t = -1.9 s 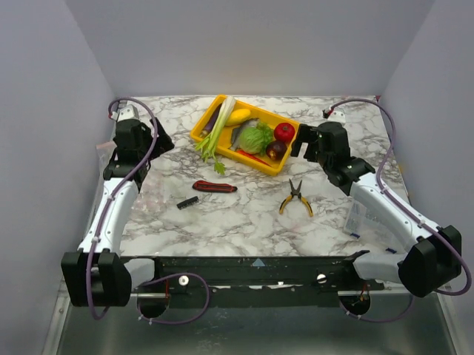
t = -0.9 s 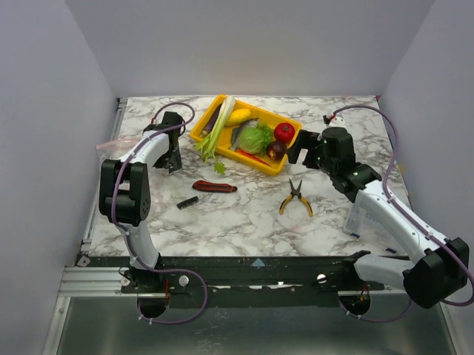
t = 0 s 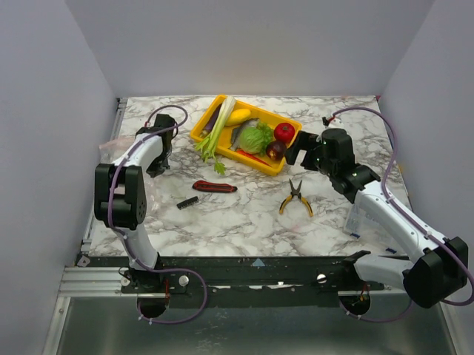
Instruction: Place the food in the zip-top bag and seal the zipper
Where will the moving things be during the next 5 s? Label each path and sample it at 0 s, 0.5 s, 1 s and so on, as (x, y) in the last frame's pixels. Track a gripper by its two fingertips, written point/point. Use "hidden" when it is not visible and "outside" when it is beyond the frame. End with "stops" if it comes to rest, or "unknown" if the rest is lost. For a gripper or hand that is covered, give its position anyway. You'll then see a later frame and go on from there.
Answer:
clear zip-top bag: (135, 176) (164, 185) (171, 191) (174, 194) (174, 196) (170, 208) (167, 219) (168, 217) (167, 215) (151, 203) (145, 186)
robot's left gripper: (151, 176)/(152, 176) (172, 186)/(172, 186) (183, 202)/(183, 202) (187, 201)/(188, 201) (188, 201)/(189, 201) (184, 202)/(199, 198) (160, 174)/(182, 160) (163, 184)/(173, 165) (164, 186)/(168, 177) (139, 174)/(139, 173) (155, 174)/(156, 173)
robot's right gripper: (285, 152)/(309, 156) (259, 159)/(280, 165) (210, 159)/(228, 169) (198, 161)/(213, 167) (198, 156)/(207, 158) (197, 167)/(197, 167) (194, 179)/(194, 179) (191, 183)/(191, 183) (191, 186)/(191, 186) (179, 191)/(191, 181) (191, 162)/(214, 160)

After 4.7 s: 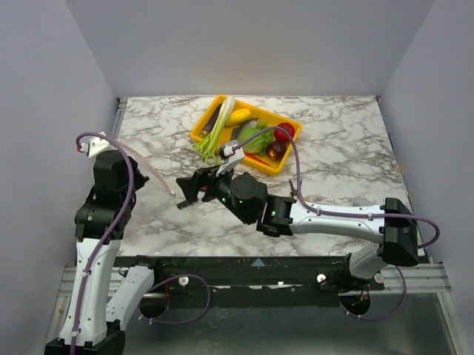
clear zip-top bag: (142, 196) (147, 180) (154, 179) (151, 178) (146, 176) (146, 176) (148, 176) (152, 172) (155, 170) (160, 174) (164, 177)
celery stalk: (217, 132) (217, 132) (217, 132) (217, 132) (217, 132) (218, 133) (218, 134) (226, 136) (235, 171) (227, 192) (211, 191)
robot's left gripper: (135, 169)/(136, 169) (167, 175)/(168, 175) (173, 173)/(173, 173) (168, 175)/(174, 175) (162, 174)/(163, 174) (164, 175)/(165, 175) (168, 175)/(168, 175) (167, 166)/(168, 166) (169, 167)/(170, 167) (175, 169)/(176, 169) (179, 173)/(179, 173)
robot's right gripper: (177, 178)/(199, 170) (193, 150)/(218, 151) (184, 177)/(196, 176) (185, 174)/(185, 174) (184, 151)/(209, 153) (201, 114)/(223, 123) (213, 132)/(219, 134) (219, 126)/(222, 126) (232, 174)/(234, 174) (226, 196)/(228, 195) (210, 186)/(212, 186)

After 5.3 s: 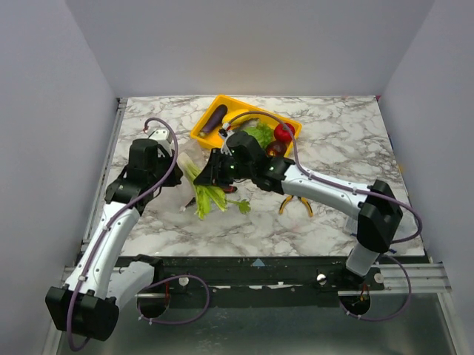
clear zip-top bag: (164, 177) (166, 181) (169, 179) (173, 171) (174, 178) (175, 186) (176, 193) stops
celery stalk: (202, 186) (190, 178) (187, 179) (185, 174) (186, 182) (186, 192) stops
robot's left gripper: (181, 172)/(182, 172) (186, 178)/(187, 178) (187, 183)/(188, 183) (192, 185)/(193, 185) (192, 183)/(193, 183) (203, 189)/(203, 189) (197, 191)/(197, 191) (195, 189)/(196, 189) (195, 193)/(195, 193) stops
robot's right gripper: (196, 181)/(199, 182) (182, 165)/(185, 166) (178, 166)/(181, 167) (181, 159)/(185, 161) (182, 180)/(199, 181) (196, 192)/(211, 189) (194, 196)/(194, 196) (190, 183)/(190, 183) (198, 203)/(210, 199) (196, 214)/(211, 206) (201, 215)/(202, 214)

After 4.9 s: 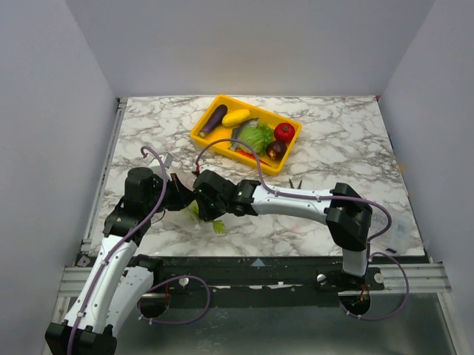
robot's right gripper: (201, 216)/(205, 214) (194, 199)/(194, 199) (183, 191)/(183, 191) (181, 199)/(182, 199) (187, 209)/(201, 205) (198, 209)/(216, 201) (191, 197)/(208, 192) (196, 210)/(211, 201) (205, 223)/(220, 221) (205, 225)/(214, 225) (205, 221)/(213, 221)

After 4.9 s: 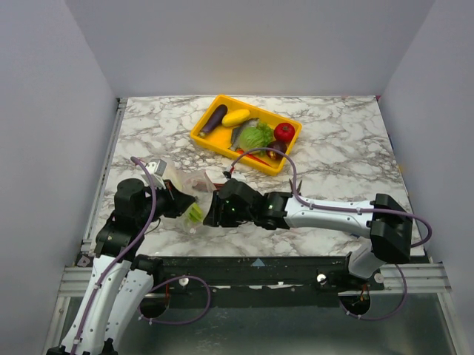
clear zip-top bag: (185, 194) (185, 194) (183, 194) (182, 194) (183, 194) (183, 193) (174, 188) (178, 185) stops
celery stalk: (183, 193) (183, 193) (182, 194) (182, 195) (183, 195) (182, 194) (174, 189) (176, 184) stops
green cabbage: (252, 140) (252, 140) (252, 140) (252, 140) (252, 140) (252, 140) (252, 140) (252, 141) (247, 136) (250, 130) (232, 167)
robot's left gripper: (194, 197)/(194, 197) (194, 197)/(194, 198) (196, 198)/(196, 198) (193, 196)/(194, 196) (191, 195)/(191, 195) (181, 194)/(182, 194) (160, 180)/(161, 180) (173, 183)/(174, 183) stops
robot's right gripper: (204, 221)/(214, 222) (207, 217)/(207, 217) (189, 214)/(189, 214) (188, 210)/(196, 207) (191, 203)/(207, 198) (199, 192)/(218, 186) (251, 150)/(278, 151) (247, 139)/(270, 137) (242, 139)/(255, 136) (251, 131)/(252, 131) (237, 166)/(238, 166)

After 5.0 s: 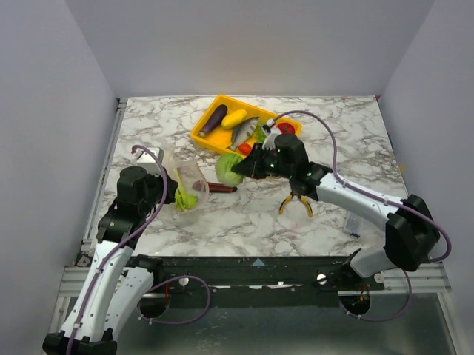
celery stalk: (178, 184) (178, 185) (179, 188) (179, 189) (180, 189) (179, 191) (180, 192) (181, 193) stops
green cabbage: (231, 169) (193, 197) (187, 182) (177, 185) (171, 186) hidden hidden hidden hidden hidden hidden
robot's left gripper: (177, 182)/(177, 182) (178, 183)/(179, 183) (183, 184)/(184, 184) (184, 183)/(184, 183) (184, 183)/(184, 183) (183, 183)/(184, 183) (182, 184)/(183, 184) (182, 184)/(183, 184) (183, 184)/(184, 184) (185, 185)/(186, 185) (188, 186)/(188, 186)
robot's right gripper: (234, 170)/(235, 170) (200, 195)/(202, 196) (189, 184)/(191, 184) (172, 184)/(187, 188) (175, 185)/(192, 188) (190, 183)/(209, 183) (245, 147)/(270, 149) (254, 143)/(278, 136) (268, 150)/(287, 143) (266, 153)/(285, 145) (269, 145)/(286, 140)

